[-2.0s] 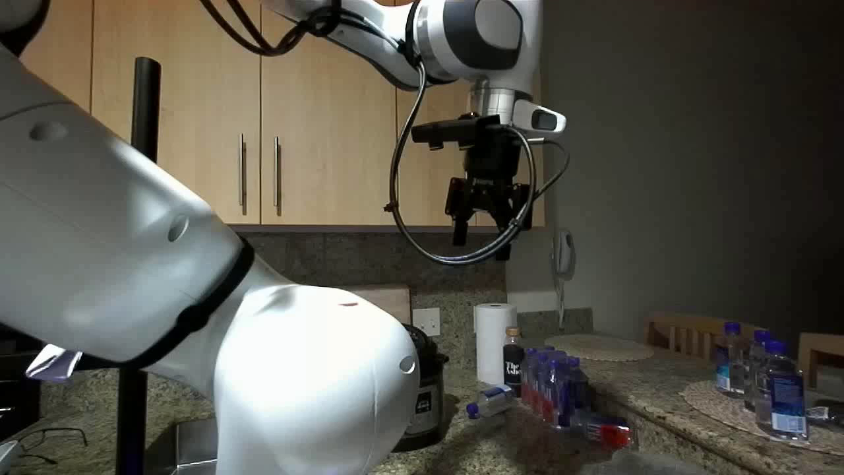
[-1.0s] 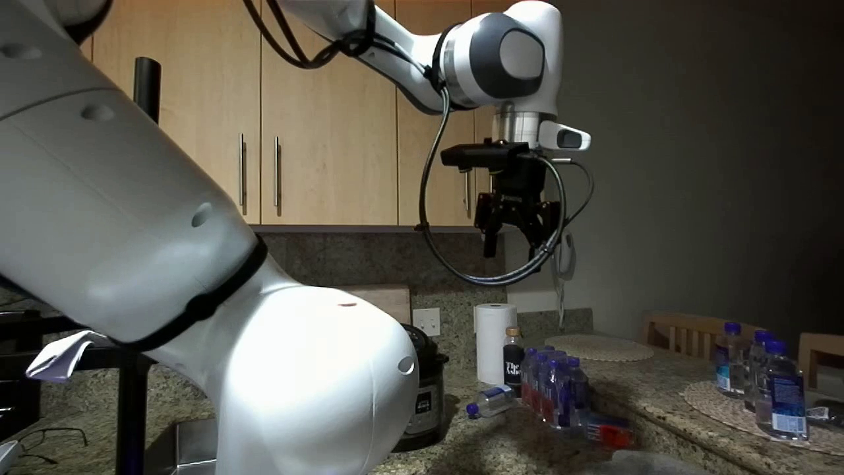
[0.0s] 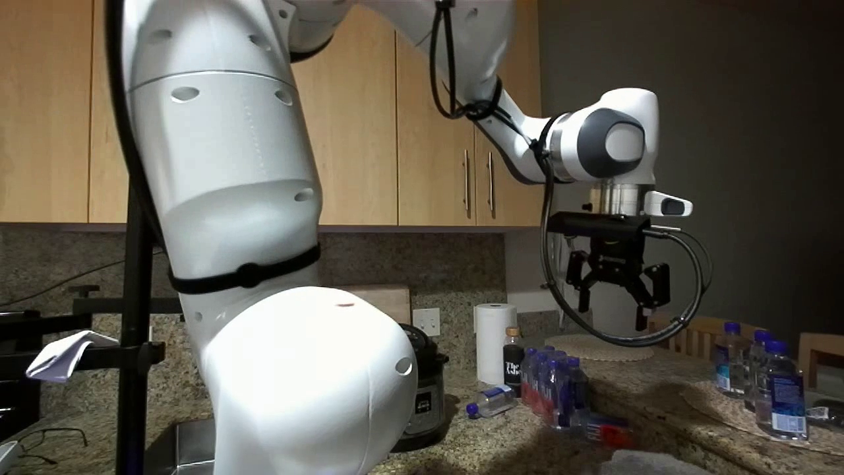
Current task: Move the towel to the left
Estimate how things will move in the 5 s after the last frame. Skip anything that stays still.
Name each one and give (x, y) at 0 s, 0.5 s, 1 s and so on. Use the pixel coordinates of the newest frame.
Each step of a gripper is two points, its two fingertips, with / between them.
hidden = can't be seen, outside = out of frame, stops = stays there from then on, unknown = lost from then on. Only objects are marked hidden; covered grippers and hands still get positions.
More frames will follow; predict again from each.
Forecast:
gripper: (639, 329)/(586, 313) (690, 342)/(633, 325) (773, 367)/(703, 346) (809, 404)/(732, 380) (806, 405)/(729, 381) (806, 455)/(729, 425) outside/(725, 460) outside outside outside outside

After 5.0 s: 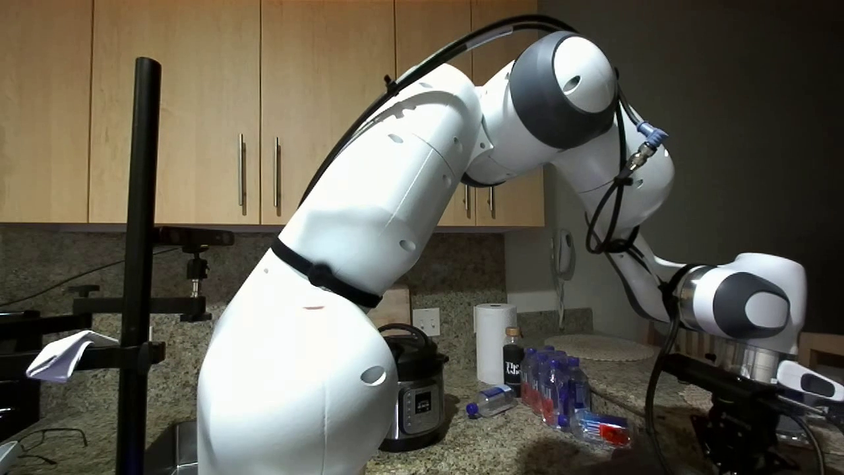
grey towel: (651, 467) (676, 463) (676, 449) (663, 436) (643, 428) (625, 423) (606, 418) (576, 413) (539, 414) (531, 423) (524, 432)
gripper: outside (721, 463)/(715, 460) (691, 418)/(686, 415) (666, 389)/(660, 386) (631, 362)/(626, 360) (606, 349)/(602, 348) (584, 341)/(579, 340) (561, 332)/(556, 331) (546, 342)/(542, 341) (528, 358)/(526, 357) (508, 380)/(506, 378)

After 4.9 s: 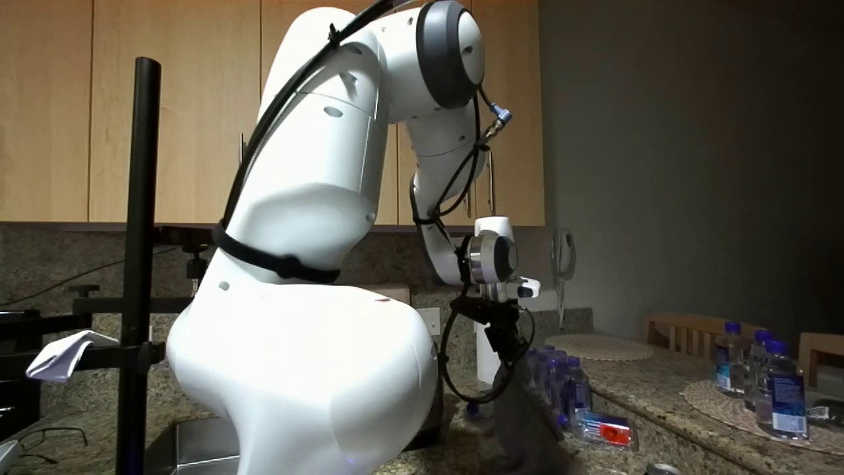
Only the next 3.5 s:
grey towel: (525, 430) (522, 437) (519, 439) (511, 452) stops
gripper: (510, 373)/(508, 372) (512, 399)/(508, 395) (508, 391)/(498, 382) (508, 364)/(500, 356) (504, 353)/(499, 352) (500, 352)/(494, 353) (496, 350)/(481, 349) (506, 345)/(484, 336)

